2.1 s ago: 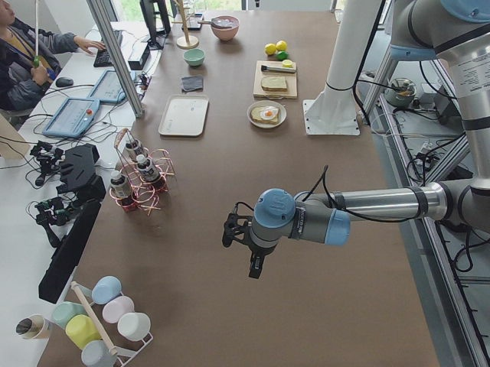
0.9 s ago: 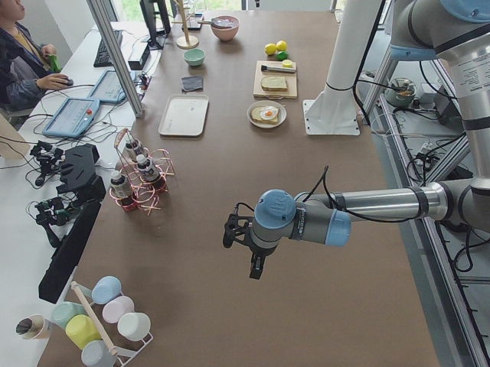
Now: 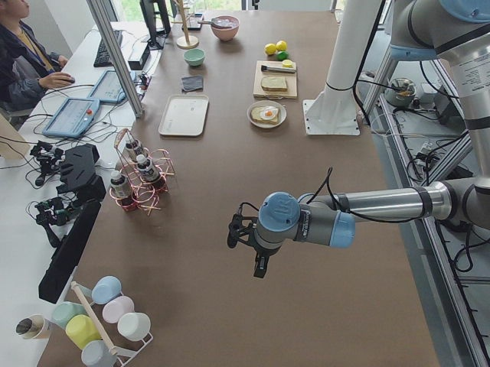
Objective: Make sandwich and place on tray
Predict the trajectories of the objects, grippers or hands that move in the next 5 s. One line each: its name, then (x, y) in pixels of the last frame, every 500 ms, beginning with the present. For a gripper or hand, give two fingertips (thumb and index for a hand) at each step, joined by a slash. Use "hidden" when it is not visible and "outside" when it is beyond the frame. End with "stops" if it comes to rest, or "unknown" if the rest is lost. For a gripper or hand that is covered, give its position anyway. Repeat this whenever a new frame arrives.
plain bread slice: (274, 83) (274, 83) (274, 83) (274, 83) (274, 83) (274, 83) (274, 83) (271, 85) (267, 87) (263, 89) (270, 102)
robot's right gripper: (257, 12)/(254, 8) (257, 26)/(256, 24) (266, 44)/(265, 43) (271, 61)/(270, 59) (273, 73)/(272, 70) (276, 78)/(276, 75) (279, 80)/(278, 77) (277, 80)/(277, 79) (270, 75)/(270, 75) (268, 84)/(268, 84) (276, 98)/(276, 98)

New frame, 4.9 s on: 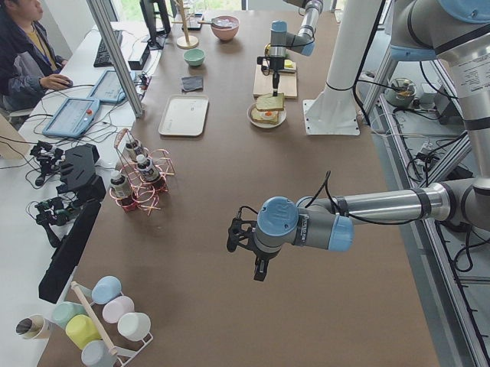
robot's left gripper: (258, 273)/(263, 245) (259, 273)/(264, 246) (260, 275)/(264, 247) (260, 276)/(265, 248) (260, 276)/(264, 248) (257, 272)/(262, 244) (252, 231)/(253, 206) (257, 173)/(257, 154) (266, 132)/(264, 116) (270, 127)/(269, 113) (265, 134)/(264, 119)
robot's right gripper: (275, 97)/(276, 97) (278, 101)/(278, 101) (277, 103)/(277, 102) (275, 103)/(275, 103) (273, 104)/(273, 104) (272, 104)/(273, 103) (264, 96)/(266, 94) (246, 77)/(250, 75) (238, 57)/(241, 54) (242, 38)/(244, 35) (247, 28)/(248, 26)

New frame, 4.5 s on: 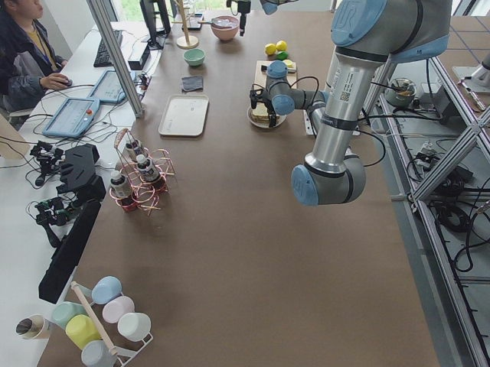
plain bread slice: (266, 110) (266, 110) (266, 110) (267, 109) (266, 108) (236, 102) (207, 98) (194, 104) (184, 109) hidden hidden
round white plate: (266, 114) (266, 114) (266, 114) (267, 113) (266, 112) (236, 105) (207, 101) (194, 107) (185, 112) stops
bread slice with fried egg: (266, 115) (266, 115) (266, 115) (266, 114) (265, 113) (235, 106) (206, 102) (194, 108) (184, 112) hidden hidden
robot's left gripper: (270, 127)/(269, 113) (265, 134)/(264, 119) (267, 131)/(267, 124) (269, 131)/(269, 125) (268, 127)/(268, 127) (244, 117)/(244, 117) (204, 114)/(204, 114) (188, 120)/(188, 120) (188, 123)/(187, 119) (189, 123)/(188, 112) (192, 136)/(193, 124)
robot's right gripper: (242, 38)/(244, 35) (247, 28)/(248, 26) stops

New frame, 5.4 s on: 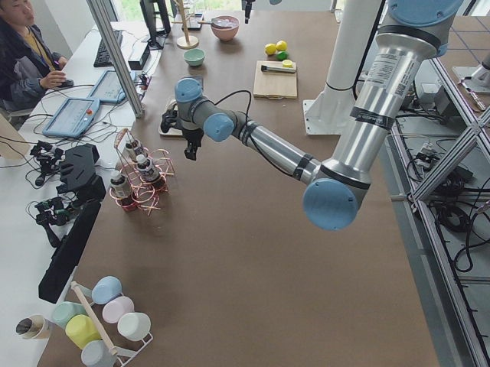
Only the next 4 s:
white stick with green handle: hidden hidden (33, 49) (36, 53) (39, 57) (36, 55) (34, 52) (34, 46) (34, 42)
hand on the left: (60, 75)/(66, 76) (50, 69)/(58, 73) (39, 63)/(50, 71) (43, 66)/(52, 72) (47, 69)/(56, 74) (45, 73)/(52, 77) (43, 76)/(50, 80) stops
hand on the right: (61, 66)/(67, 63) (49, 62)/(55, 63) (37, 59)/(43, 63) (38, 61)/(45, 65) (40, 63)/(48, 67) (36, 64)/(43, 67) (42, 62)/(49, 64) (70, 54)/(78, 51) (92, 48)/(101, 41)
robot's left gripper: (194, 160)/(198, 147) (205, 207)/(214, 192) (217, 248)/(228, 229) (226, 258)/(236, 235) (226, 256)/(236, 230) (226, 253)/(236, 227) (226, 252)/(235, 225) (228, 256)/(236, 229) (231, 263)/(237, 235)
robot's right gripper: (247, 25)/(249, 20) (250, 10)/(250, 4) (252, 4)/outside (254, 3)/outside (255, 3)/outside (254, 2)/outside (255, 3)/outside (254, 3)/outside (253, 7)/(253, 1)

